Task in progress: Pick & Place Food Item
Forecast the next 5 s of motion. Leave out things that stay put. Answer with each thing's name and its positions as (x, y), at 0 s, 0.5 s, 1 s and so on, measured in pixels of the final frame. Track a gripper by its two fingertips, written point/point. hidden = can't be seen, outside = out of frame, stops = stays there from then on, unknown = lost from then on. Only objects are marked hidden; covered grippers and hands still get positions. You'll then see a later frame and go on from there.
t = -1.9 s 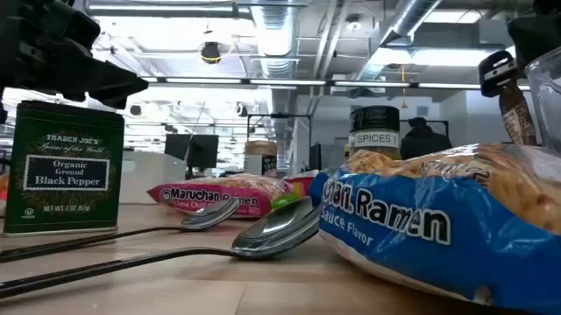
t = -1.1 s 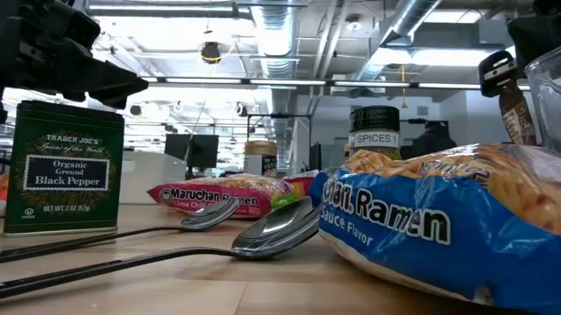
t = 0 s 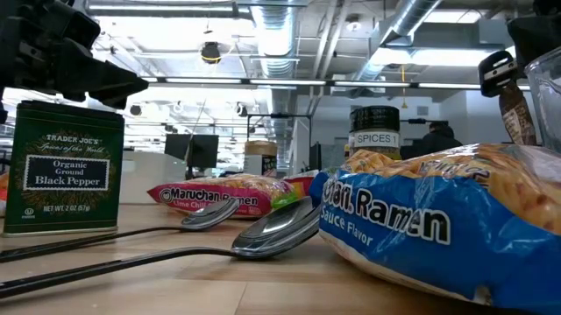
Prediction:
robot's left gripper: (147, 87)/(137, 81) (147, 87)/(137, 81) (148, 82)/(138, 76) outside outside outside outside outside (154, 104)/(152, 86) (124, 143)/(115, 135) (120, 158)/(100, 154)

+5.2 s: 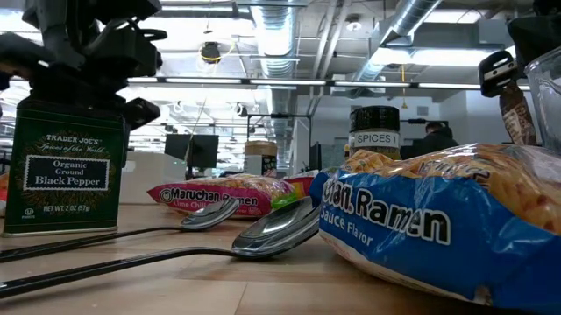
orange ramen packet: (33, 194) (33, 194) (34, 194) (35, 194) (36, 194) (73, 162) (132, 107) (183, 52) (204, 13) (213, 6) (240, 10)
robot's left gripper: (121, 169)/(95, 165) (118, 196)/(81, 195) (121, 194)/(95, 193) (124, 193)/(108, 193) (119, 193)/(115, 193) (122, 184)/(122, 184) (162, 95)/(162, 95) outside outside outside outside
robot's right gripper: (514, 29)/(514, 29) (514, 29)/(514, 29) (514, 29)/(514, 29) (514, 29)/(514, 29) (514, 29)/(514, 29) (514, 29)/(514, 29) (514, 31)/(514, 31) (514, 32)/(514, 32) (514, 32)/(514, 32) (509, 34)/(509, 34) (479, 8)/(479, 8)

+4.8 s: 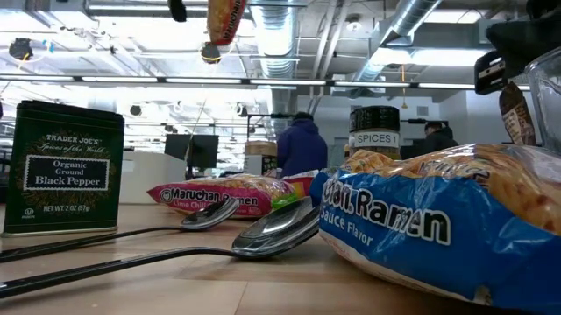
orange ramen packet: (228, 4) (259, 18) (279, 29) (277, 32) (278, 32) (279, 32) (279, 32) (279, 32) (277, 46) (280, 58) (289, 64)
robot's left gripper: outside outside outside outside outside outside outside outside (275, 5)/(275, 5) (285, 27)/(285, 27) (293, 35)/(293, 35)
robot's right gripper: (487, 33)/(487, 33) outside outside outside outside outside outside outside (368, 24)/(368, 24) (339, 36)/(340, 38) (323, 25)/(333, 46)

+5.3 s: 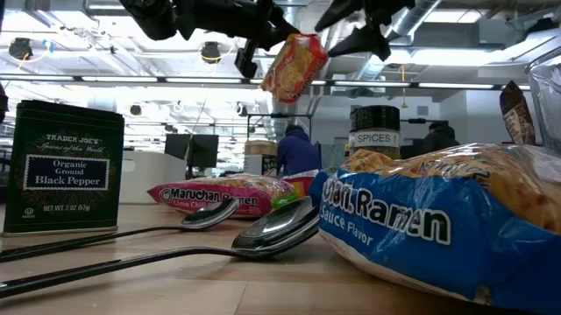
orange ramen packet: (295, 67) (300, 66) (297, 64) (299, 63) (303, 63) (320, 62) (353, 61) (381, 83) hidden hidden hidden
robot's left gripper: (297, 29)/(297, 29) (300, 27)/(300, 27) (301, 23)/(301, 23) (301, 23)/(301, 23) (302, 24)/(302, 22) (302, 31)/(308, 13) (307, 27)/(312, 7) (322, 1)/outside outside (329, 6)/outside (328, 15)/outside
robot's right gripper: (316, 33)/(327, 56) (317, 37)/(326, 56) (312, 43)/(321, 61) (315, 49)/(319, 56) (317, 52)/(318, 54) (335, 47)/(336, 48) (371, 43)/(372, 44) (386, 69)/(388, 70) (382, 114)/(384, 114) (373, 136)/(374, 136) (367, 146)/(369, 147)

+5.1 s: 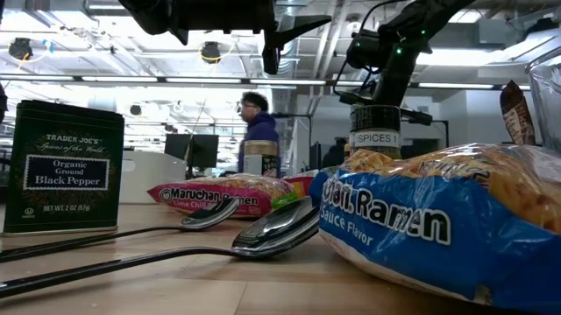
robot's left gripper: (328, 15)/outside (328, 17)/outside (328, 17)/outside (327, 24)/(329, 3) (327, 24)/(327, 1) (299, 62)/(298, 37) (196, 151)/(199, 131) (137, 177)/(142, 166) (133, 181)/(136, 175) (177, 95)/(184, 81) (152, 135)/(162, 118)
robot's right gripper: (368, 146)/(370, 147) (364, 148)/(366, 148) (359, 146)/(366, 149) (357, 134)/(366, 138) (356, 91)/(364, 96) (356, 63)/(363, 71) (356, 59)/(363, 68) (357, 60)/(363, 68) (357, 60)/(363, 68) (357, 58)/(362, 67) (355, 55)/(361, 65)

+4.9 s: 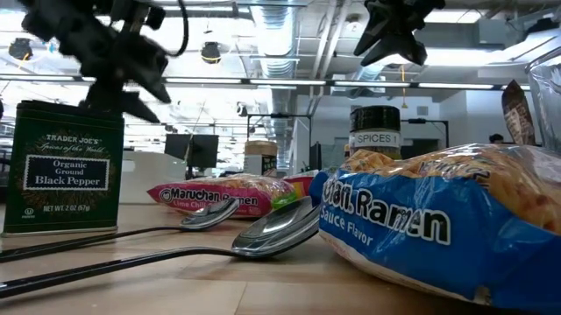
pink ramen packet: (225, 196) (225, 196) (225, 196) (225, 196) (225, 196) (231, 197) (239, 195) (248, 191) (257, 168) (267, 132) (277, 96)
robot's left gripper: (159, 124)/(168, 106) (151, 159)/(160, 142) (161, 190)/(172, 175) (168, 194)/(178, 179) (168, 196)/(178, 183) (176, 199)/(185, 187) (180, 194)/(182, 192) (195, 180)/(195, 180) (232, 123)/(232, 123) (251, 66)/(251, 66) (259, 28)/(259, 28)

